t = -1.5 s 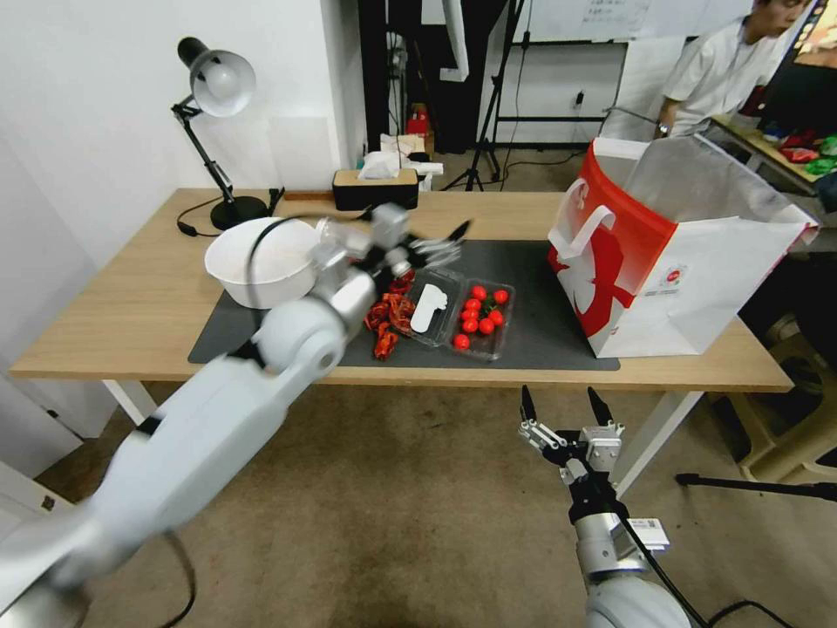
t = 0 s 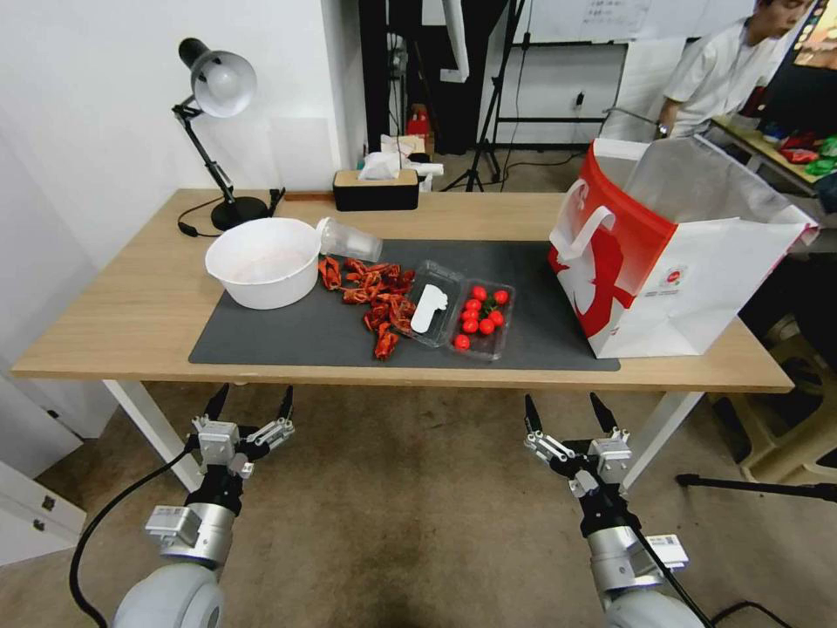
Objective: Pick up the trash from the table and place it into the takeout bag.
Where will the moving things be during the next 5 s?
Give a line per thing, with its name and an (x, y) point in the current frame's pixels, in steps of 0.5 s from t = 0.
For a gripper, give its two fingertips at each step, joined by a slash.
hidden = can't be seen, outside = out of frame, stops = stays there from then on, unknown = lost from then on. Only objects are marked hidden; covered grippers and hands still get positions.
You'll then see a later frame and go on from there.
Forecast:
clear plastic cup with white lid: (348, 241) (348, 241) (348, 241) (348, 241) (348, 241) (348, 241) (348, 241) (348, 240) (347, 237) (346, 234) (354, 218)
robot's left gripper: (229, 385)/(291, 387) (235, 359)/(295, 363) (250, 237)/(307, 249) (302, 189)/(350, 182) (325, 192)/(372, 181) (340, 207)/(383, 192) (333, 216)/(374, 200) (330, 238)/(370, 222) (328, 248)/(367, 231) (335, 253)/(364, 240) (347, 243)/(360, 237)

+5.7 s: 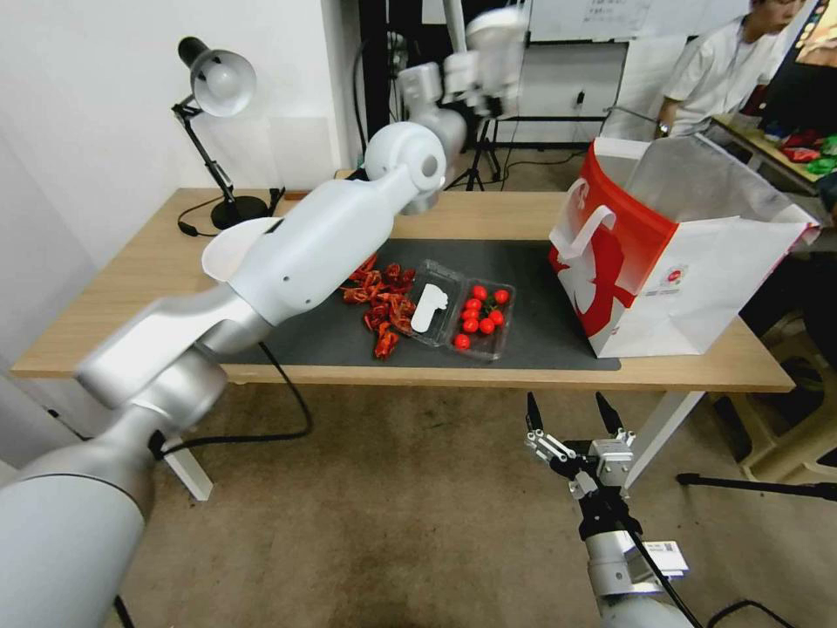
clear plastic cup with white lid: (497, 60) (693, 55) (695, 117) (696, 154) hidden hidden hidden hidden hidden hidden hidden
robot's left gripper: (516, 78)/(523, 77) (672, 79)/(676, 81) (689, 155)/(691, 158) (671, 159)/(688, 180) (606, 111)/(653, 154) (447, 132)/(500, 165) (302, 215)/(361, 241) (231, 340)/(294, 349) (234, 383)/(295, 385) (244, 382)/(304, 384) (245, 382)/(304, 384)

